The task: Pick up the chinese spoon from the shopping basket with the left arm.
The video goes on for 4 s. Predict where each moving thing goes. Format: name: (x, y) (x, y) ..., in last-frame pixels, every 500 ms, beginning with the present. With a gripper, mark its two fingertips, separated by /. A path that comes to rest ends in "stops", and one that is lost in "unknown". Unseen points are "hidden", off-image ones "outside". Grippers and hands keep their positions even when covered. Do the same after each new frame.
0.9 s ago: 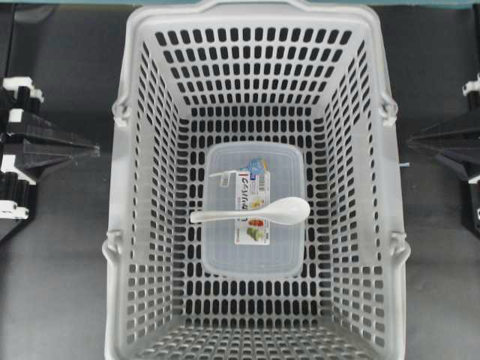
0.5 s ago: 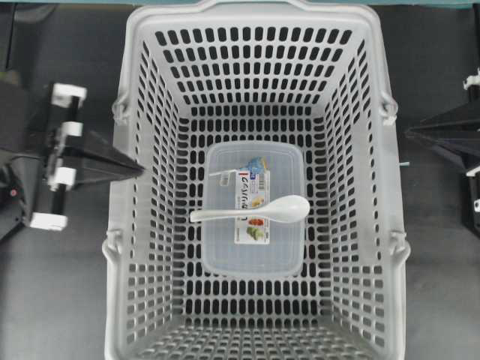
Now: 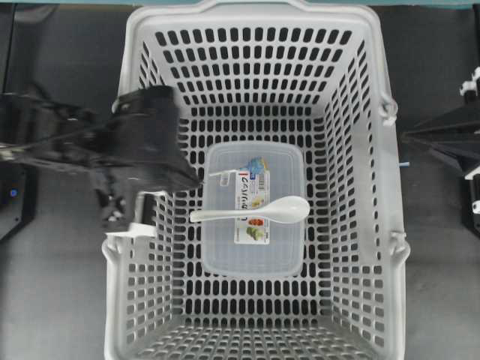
white chinese spoon: (253, 211) (253, 211) (253, 211) (253, 211) (256, 208) (260, 203) (263, 199) stops
robot's left gripper: (198, 180)/(197, 185) (230, 185)/(228, 202) (247, 185)/(241, 233) (251, 199)/(247, 232) (249, 207)/(248, 218) (255, 188)/(254, 202) stops
robot's right gripper: (410, 143)/(409, 130) (411, 167)/(409, 107) (411, 167)/(408, 107) (409, 167)/(407, 108) stops

